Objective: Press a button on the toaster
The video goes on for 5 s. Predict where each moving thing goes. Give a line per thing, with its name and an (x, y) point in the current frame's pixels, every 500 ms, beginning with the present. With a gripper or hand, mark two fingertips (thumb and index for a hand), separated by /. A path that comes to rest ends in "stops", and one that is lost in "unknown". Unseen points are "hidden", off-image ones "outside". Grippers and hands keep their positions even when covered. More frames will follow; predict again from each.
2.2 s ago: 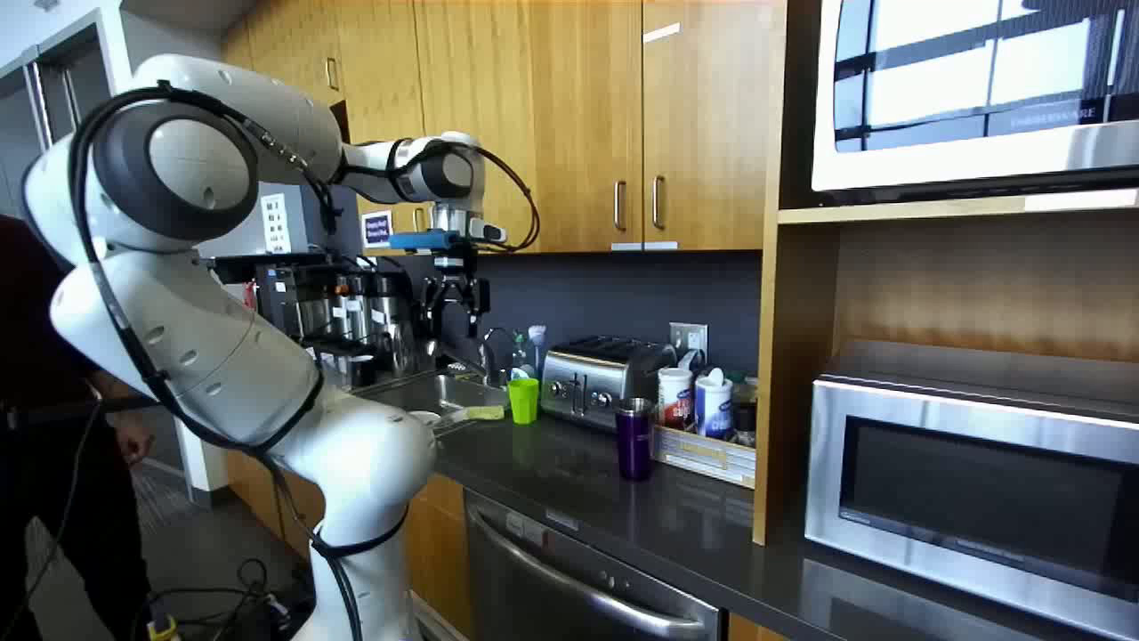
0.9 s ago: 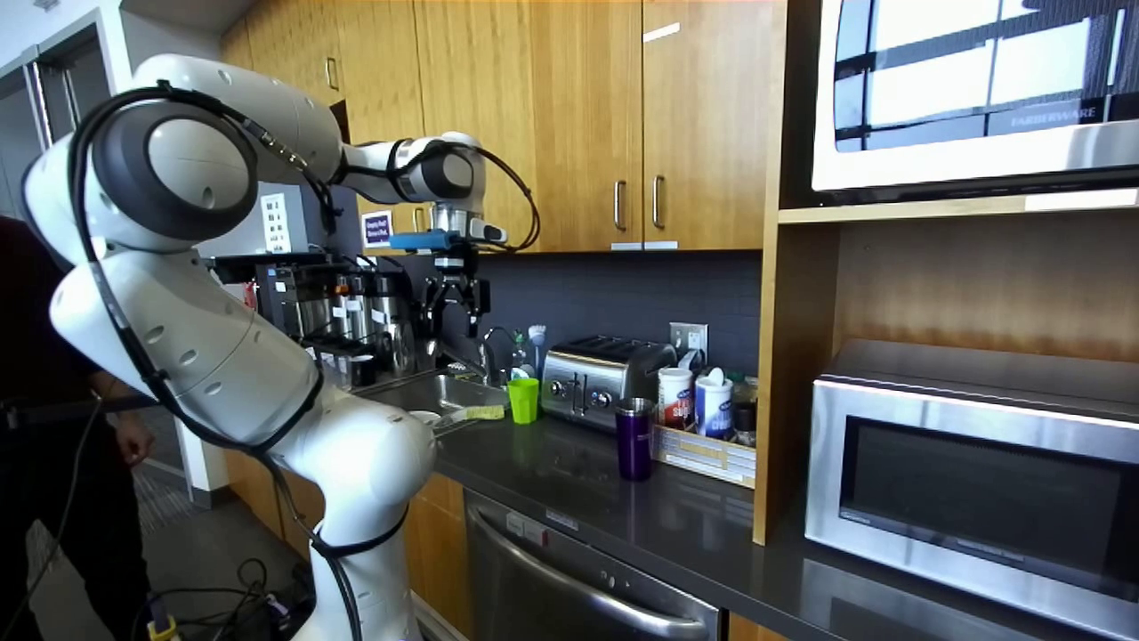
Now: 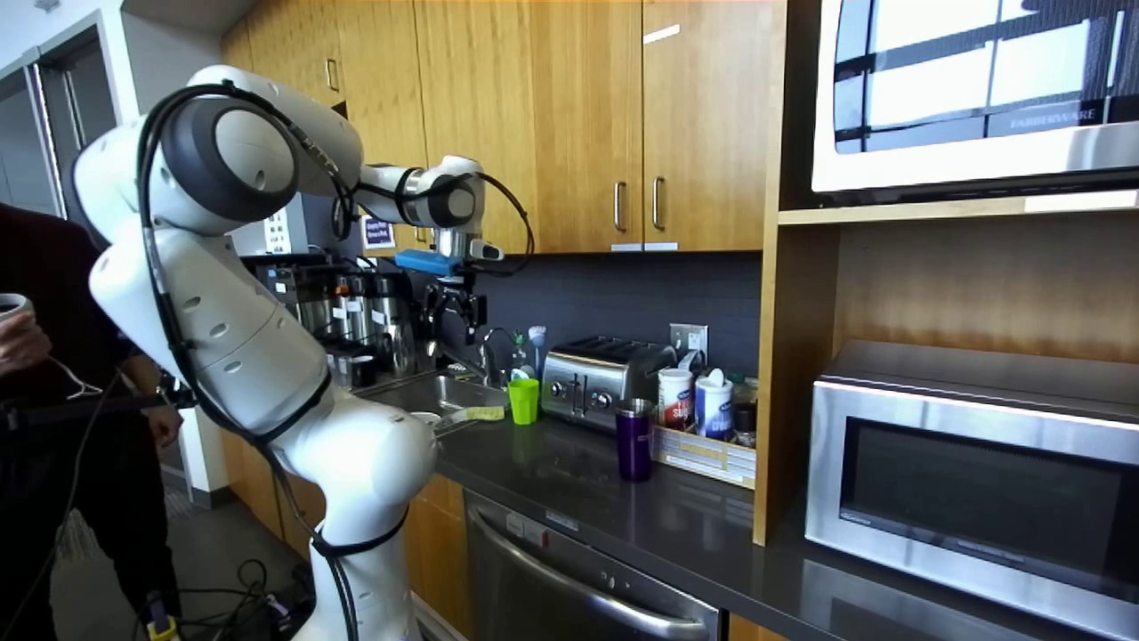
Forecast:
human hand on the left: (32, 315)/(48, 342) (45, 337)/(75, 360) (41, 345)/(72, 364) (24, 337)/(54, 358) outside outside outside outside outside outside outside
human hand on the right: (158, 440)/(165, 445) (197, 425)/(204, 432) (208, 421)/(216, 428) (195, 423)/(202, 432) (145, 451)/(155, 458) outside outside outside outside outside outside
gripper: (470, 344)/(439, 334) (477, 344)/(453, 329) (496, 353)/(480, 334) (517, 353)/(503, 334) (530, 347)/(517, 330) (530, 347)/(516, 330) (530, 348)/(516, 330) (542, 353)/(531, 334) (554, 362)/(547, 341) (560, 375)/(558, 350) (553, 388)/(555, 361)

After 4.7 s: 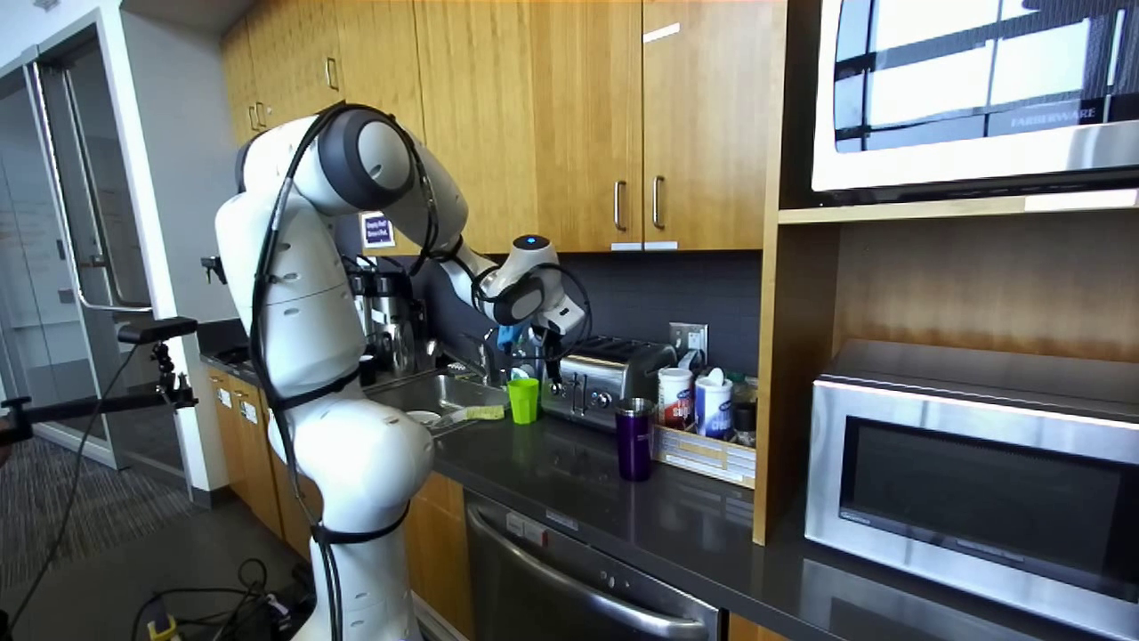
gripper: (558, 382)/(558, 356) (552, 390)/(555, 363) (552, 377)/(554, 363) (558, 359)/(558, 358) (570, 373)/(570, 372) (576, 386)/(576, 386) (580, 393)/(580, 393) (577, 390)/(577, 390) (577, 396)/(577, 395) (586, 395)/(586, 395) (591, 396)/(591, 396)

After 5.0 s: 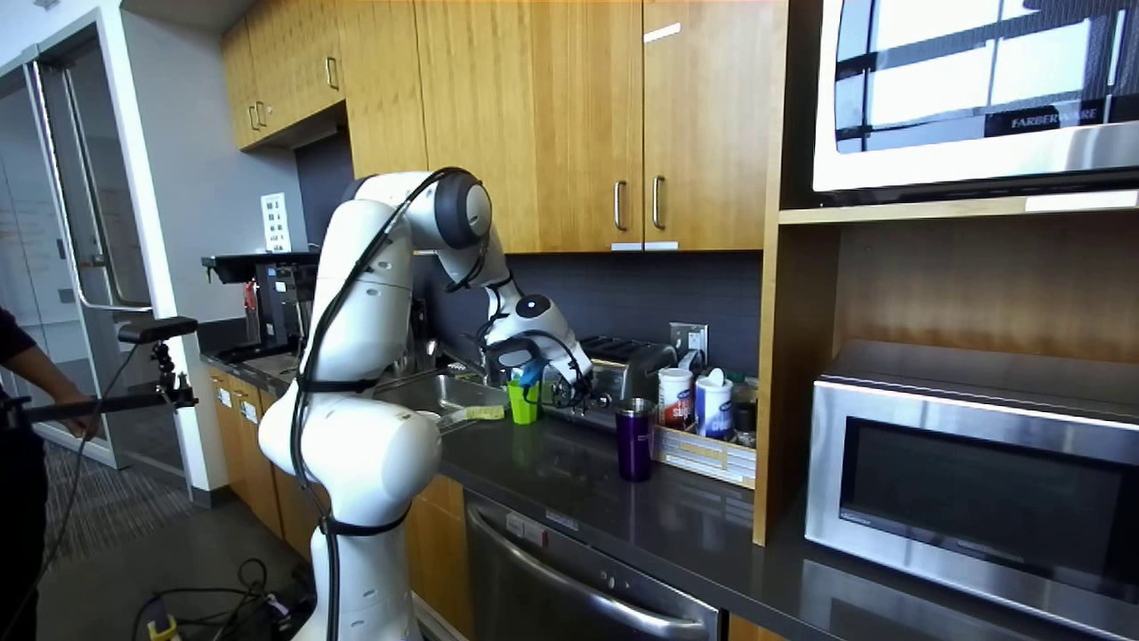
human hand on the right: (98, 426)/(89, 440) (98, 426)/(89, 440) (96, 426)/(87, 440) (94, 426)/(85, 440) (91, 426)/(82, 440) (89, 427)/(80, 442) (89, 427)/(80, 442) (89, 427)/(80, 442) (89, 427)/(80, 442) (84, 429)/(74, 444) (74, 432)/(62, 449)

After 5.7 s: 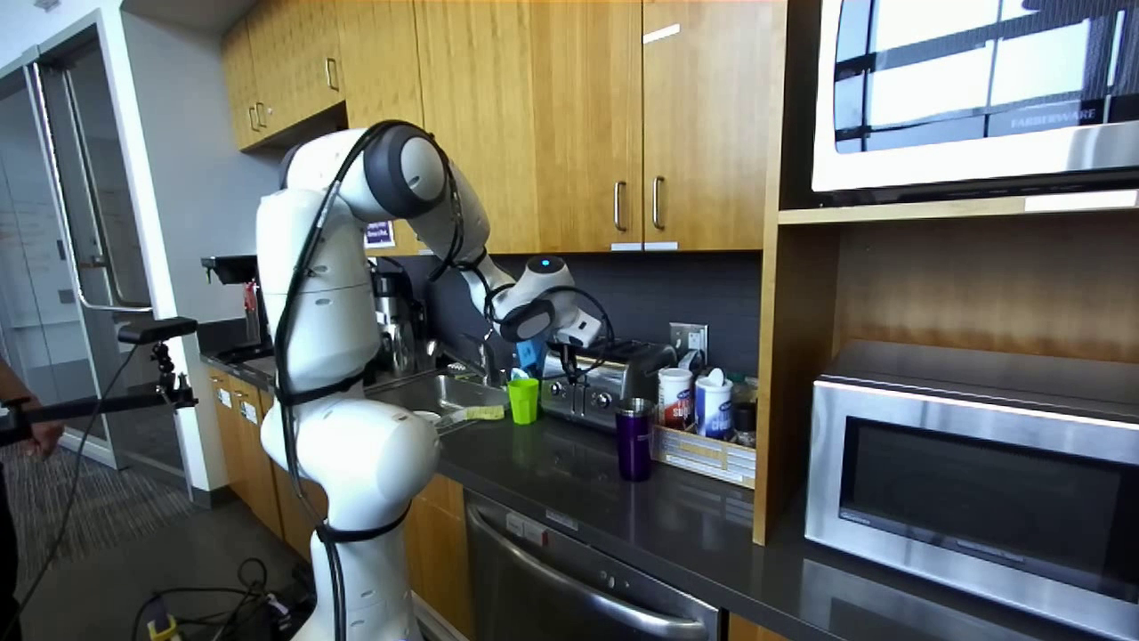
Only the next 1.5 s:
human hand on the right: (59, 436)/(45, 456) (28, 449)/(14, 468) outside outside
gripper: (573, 381)/(573, 381) (534, 361)/(534, 361) (506, 351)/(505, 351) (496, 355)/(496, 355)

